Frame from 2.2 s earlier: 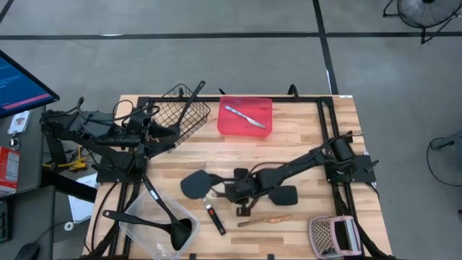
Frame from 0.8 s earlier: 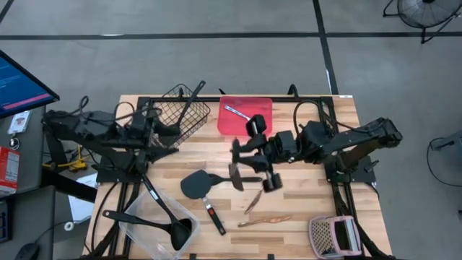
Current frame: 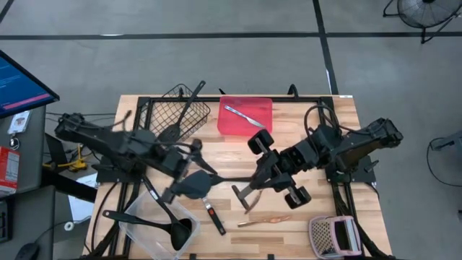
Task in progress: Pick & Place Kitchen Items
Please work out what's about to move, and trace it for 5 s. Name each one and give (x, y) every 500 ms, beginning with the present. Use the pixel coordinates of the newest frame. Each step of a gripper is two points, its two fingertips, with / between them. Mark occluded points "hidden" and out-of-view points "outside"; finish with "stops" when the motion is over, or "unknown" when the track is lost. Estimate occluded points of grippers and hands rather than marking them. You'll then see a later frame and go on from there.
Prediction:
black spatula with steel neck: (250, 186) (248, 190) (243, 192) (238, 193) (234, 193) (233, 190) (232, 187) (244, 182) (252, 179) stops
robot's left gripper: (217, 176)/(207, 195) (235, 183)/(225, 201) (238, 187)/(227, 205) (237, 193)/(226, 209) (232, 202)/(221, 214) (235, 192)/(226, 204) (241, 177)/(236, 190) (242, 171)/(238, 183) (240, 169)/(233, 187) (241, 169)/(233, 187) (243, 178)/(233, 195)
robot's right gripper: (256, 185)/(253, 179) (252, 192)/(248, 186) (240, 192)/(237, 187) (234, 196)/(230, 191) (234, 197)/(230, 192) (233, 187)/(229, 182) (223, 168)/(222, 162) (229, 171)/(228, 166) (253, 173)/(252, 166) (254, 182)/(251, 176) (252, 178)/(249, 172)

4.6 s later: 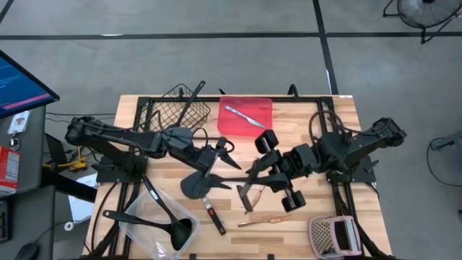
black spatula with steel neck: (250, 182) (251, 181) (252, 181) (252, 180) (253, 179) (265, 171) (270, 165) (273, 157) (275, 148) (276, 143) (276, 139)
robot's left gripper: (241, 172)/(232, 190) (244, 179)/(233, 196) (248, 190)/(237, 204) (243, 196)/(240, 199) (241, 200)/(241, 200) (246, 190)/(246, 190) (248, 185)/(248, 185) (250, 181)/(250, 181) (244, 171)/(244, 171) (240, 167)/(240, 167) (240, 158)/(240, 159)
robot's right gripper: (251, 179)/(248, 173) (252, 179)/(249, 173) (253, 181)/(251, 175) (254, 181)/(251, 175) (248, 181)/(244, 174) (256, 178)/(247, 159) (254, 172)/(248, 156) (251, 165)/(246, 145) (260, 164)/(257, 143) (261, 158)/(260, 138) (267, 148)/(267, 129)

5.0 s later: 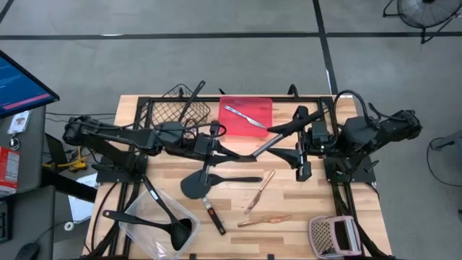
black spatula with steel neck: (276, 139) (259, 138) (249, 131) (250, 115) (248, 106) (244, 103) (243, 102) (242, 99) (242, 95) (225, 96) (195, 103)
robot's left gripper: (240, 158)/(240, 159) (240, 144)/(240, 144) (237, 129)/(237, 129) (235, 126)/(235, 126) (229, 128)/(229, 128) (226, 128)/(226, 128) (226, 128)/(226, 128) (226, 126)/(226, 127) (221, 123)/(226, 132) (190, 120)/(199, 136) (161, 114)/(167, 129)
robot's right gripper: (267, 148)/(267, 129) (266, 130)/(273, 114) (270, 118)/(279, 106) (269, 114)/(279, 103) (264, 111)/(273, 108) (260, 92)/(267, 92) (245, 82)/(251, 84) (245, 80)/(246, 81) (245, 79)/(246, 79) (236, 75)/(237, 74) (192, 80)/(193, 79)

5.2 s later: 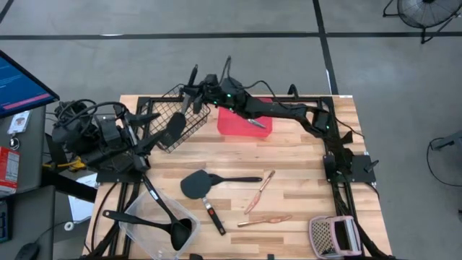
black spatula with steel neck: (184, 106) (183, 109) (182, 110) (181, 113) (182, 115) (186, 116) (189, 118) (193, 116) (193, 118) (192, 121) (192, 123)
robot's right gripper: (182, 87)/(184, 86) (181, 84)/(183, 83) (181, 92)/(182, 90) (177, 96)/(179, 95) (177, 100)/(182, 96) (177, 103)/(186, 91) (185, 105)/(195, 92) (196, 107)/(203, 92) (198, 116)/(203, 101) (210, 124)/(212, 110) (247, 137)/(251, 121)

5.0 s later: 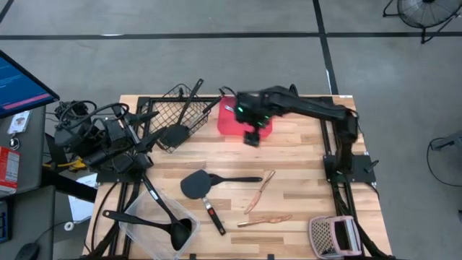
wide black turner with red dot on handle: (204, 198) (204, 198) (204, 198) (204, 198) (204, 197) (205, 173) (224, 167) (254, 171) (293, 198) (335, 230) (296, 214)
robot's left gripper: (160, 112)/(167, 125) (161, 114)/(168, 127) (160, 113)/(167, 126) (160, 113)/(167, 125) (160, 113)/(167, 125) (160, 113)/(167, 125) (160, 113)/(167, 125) (162, 116)/(169, 129) (169, 136)/(171, 149) (169, 144)/(170, 156) (154, 125)/(155, 132)
robot's right gripper: (247, 137)/(251, 121) (250, 188)/(254, 171) (209, 192)/(216, 178) (203, 210)/(210, 196) (213, 207)/(214, 204) (213, 184)/(214, 181) (234, 157)/(236, 153) (264, 172)/(265, 167) (299, 229)/(297, 221) (324, 243)/(320, 235) (299, 216)/(296, 209)

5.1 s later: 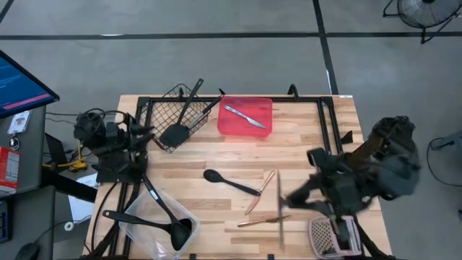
wide black turner with red dot on handle: (284, 208) (250, 135) (219, 91) (190, 100) (188, 107) (186, 112) (186, 114) (186, 114) (186, 115) stops
robot's left gripper: (155, 128)/(155, 134) (162, 158)/(162, 159) (159, 176)/(158, 176) (161, 173)/(161, 174) (165, 178)/(165, 178) (165, 172)/(165, 172) (146, 191)/(146, 191) (148, 200)/(148, 200) (150, 201)/(150, 202) (147, 197)/(147, 197) (109, 211)/(108, 211)
robot's right gripper: (290, 206)/(288, 199) (261, 145)/(262, 139) (229, 101)/(231, 98) (197, 106)/(199, 102) (194, 111)/(195, 108) (193, 117)/(194, 113) (193, 118)/(193, 115) (192, 120)/(193, 116) (192, 120)/(193, 117) stops

